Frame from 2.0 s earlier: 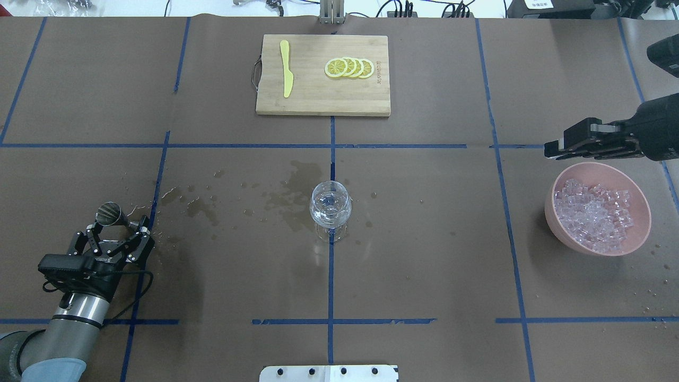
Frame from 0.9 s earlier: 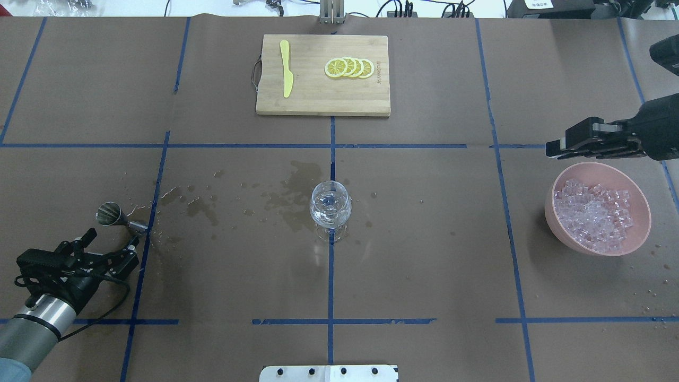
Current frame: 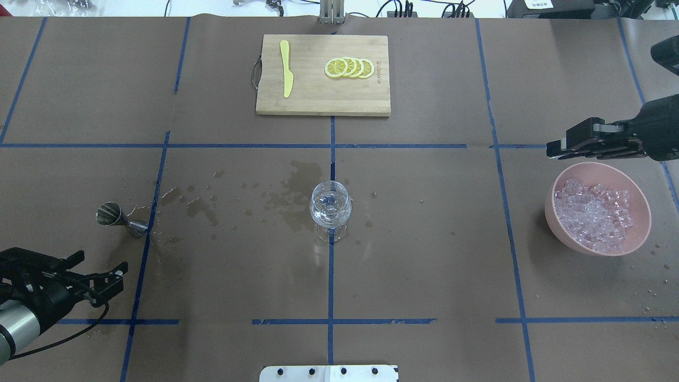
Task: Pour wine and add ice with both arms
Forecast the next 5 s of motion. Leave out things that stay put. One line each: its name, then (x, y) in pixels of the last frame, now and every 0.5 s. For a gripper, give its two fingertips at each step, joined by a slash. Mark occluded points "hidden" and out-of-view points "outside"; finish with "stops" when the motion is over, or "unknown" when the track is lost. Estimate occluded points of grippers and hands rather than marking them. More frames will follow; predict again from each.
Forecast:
clear ice cube: (553, 157) (522, 156) (464, 161) (401, 168) (363, 175) (343, 182) (323, 189) (329, 204) stops
robot's left gripper: (88, 253)/(128, 264) (90, 277)/(132, 290) (85, 287)/(129, 300) (66, 282)/(111, 297) (36, 259)/(82, 278) (11, 234)/(58, 256) outside/(37, 242) outside/(23, 234) outside/(9, 224) outside outside
robot's right gripper: (547, 150)/(555, 152) (521, 148)/(529, 150) (453, 150)/(462, 152) (391, 160)/(401, 162) (355, 171)/(365, 173) (330, 180)/(341, 182) (324, 185)/(335, 186) (316, 183)/(339, 186) (304, 179)/(352, 184) (319, 169)/(368, 176) (370, 127)/(419, 139)

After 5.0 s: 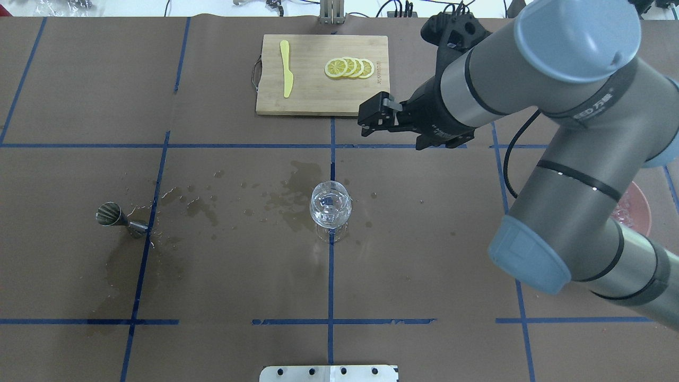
robot's right gripper: (366, 129)/(416, 142) (442, 86)/(492, 95) (533, 90)/(581, 88) (622, 98)/(669, 88) outside outside outside outside outside outside outside

